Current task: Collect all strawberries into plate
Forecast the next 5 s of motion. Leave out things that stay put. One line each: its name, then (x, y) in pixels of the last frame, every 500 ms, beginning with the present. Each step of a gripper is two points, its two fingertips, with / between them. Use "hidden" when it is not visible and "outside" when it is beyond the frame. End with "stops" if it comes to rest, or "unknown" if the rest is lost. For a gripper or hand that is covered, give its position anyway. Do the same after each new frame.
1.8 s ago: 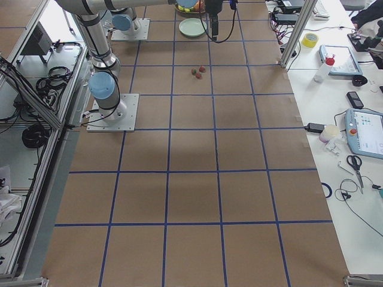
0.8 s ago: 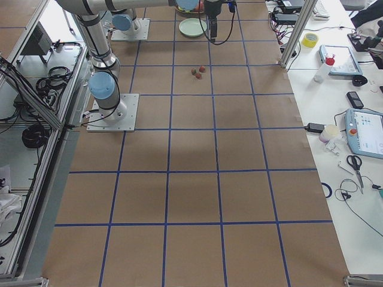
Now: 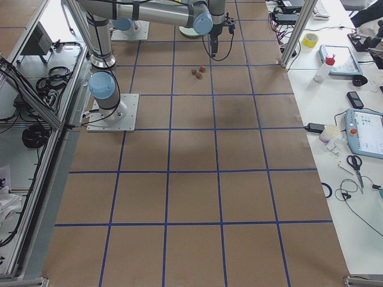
red strawberry: (202, 69) (202, 69) (202, 69) (202, 69) (202, 69) (203, 66) (202, 59) (200, 58) stops
robot's right gripper: (211, 45)/(212, 57) (211, 49)/(211, 60) (208, 58)/(208, 68) (203, 62)/(203, 72) (201, 64)/(201, 71) (202, 65)/(202, 69) (203, 56)/(202, 60) (198, 55)/(197, 58) (200, 50)/(198, 60) (201, 54)/(197, 63) (199, 62)/(192, 69)

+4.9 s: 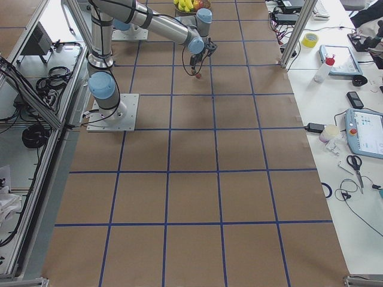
red strawberry: (194, 72) (194, 72) (194, 72) (194, 67) (195, 56) (196, 52) (199, 54) (203, 58) (205, 59) (205, 59) hidden
robot's right gripper: (199, 61)/(192, 68) (197, 66)/(190, 74) (196, 69)/(191, 74) (195, 67)/(193, 70) (195, 53)/(193, 57) (199, 48)/(196, 52) (199, 48)/(196, 52) (200, 42)/(194, 52) (203, 44)/(197, 54) (204, 57)/(200, 67) (198, 69)/(195, 78)

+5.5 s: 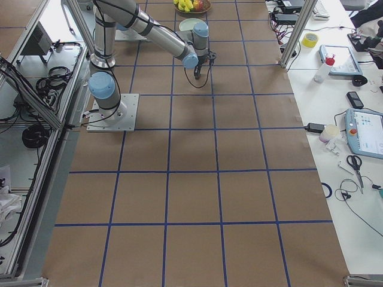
red strawberry: (198, 75) (197, 67) (196, 58) (195, 49) stops
robot's left gripper: outside/(192, 0) outside/(191, 0) outside/(191, 0) outside/(191, 0) outside/(191, 0) outside/(192, 0) outside/(195, 1) outside/(197, 5) (198, 16)/(199, 23) (197, 29)/(197, 37) (196, 38)/(196, 45)
robot's right gripper: (197, 74)/(196, 78) (199, 67)/(198, 71) (196, 48)/(195, 52) (196, 46)/(194, 49) (196, 45)/(193, 51) (196, 38)/(192, 48) (200, 34)/(198, 45) (203, 28)/(202, 40) (208, 17)/(209, 29) (210, 17)/(212, 28) (211, 21)/(214, 34)

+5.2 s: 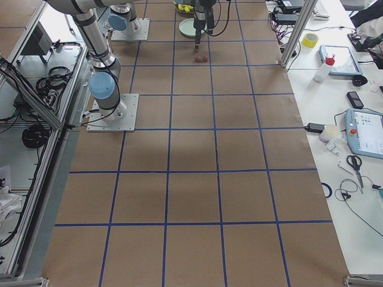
red strawberry: (196, 50) (197, 47) (197, 44) (197, 41) hidden hidden hidden (195, 24) stops
robot's left gripper: (196, 41)/(196, 48) (195, 44)/(195, 50) (195, 47)/(195, 49) (197, 35)/(197, 38) (197, 18)/(197, 21) (194, 16)/(194, 19) (193, 17)/(194, 21) (195, 15)/(197, 23) (198, 27)/(201, 34) (204, 39)/(208, 45) (203, 49)/(207, 56)
robot's right gripper: (208, 21)/(210, 34) (205, 26)/(204, 38) (203, 28)/(204, 40) (205, 28)/(206, 40) stops

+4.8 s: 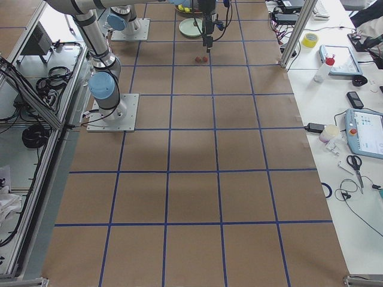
red strawberry: (205, 59) (205, 59) hidden hidden hidden hidden (196, 25) (193, 31) stops
robot's left gripper: (204, 45)/(208, 51) (202, 54)/(205, 60) (203, 58)/(204, 61) (210, 48)/(211, 51) (207, 31)/(208, 34) (198, 20)/(199, 24) (195, 19)/(195, 23) (196, 19)/(198, 28) (198, 35)/(203, 42) (196, 48)/(201, 55) (194, 55)/(198, 61)

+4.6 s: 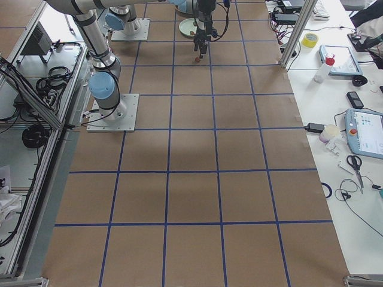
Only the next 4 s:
red strawberry: (197, 60) (198, 58) (202, 51) (207, 42) hidden hidden (196, 26) (196, 27) (195, 29)
robot's left gripper: (195, 50)/(200, 57) (194, 56)/(197, 61) (201, 50)/(203, 53) (205, 34)/(206, 37) (201, 24)/(202, 27) (195, 21)/(196, 25) (195, 17)/(196, 24) (204, 6)/(206, 15) outside

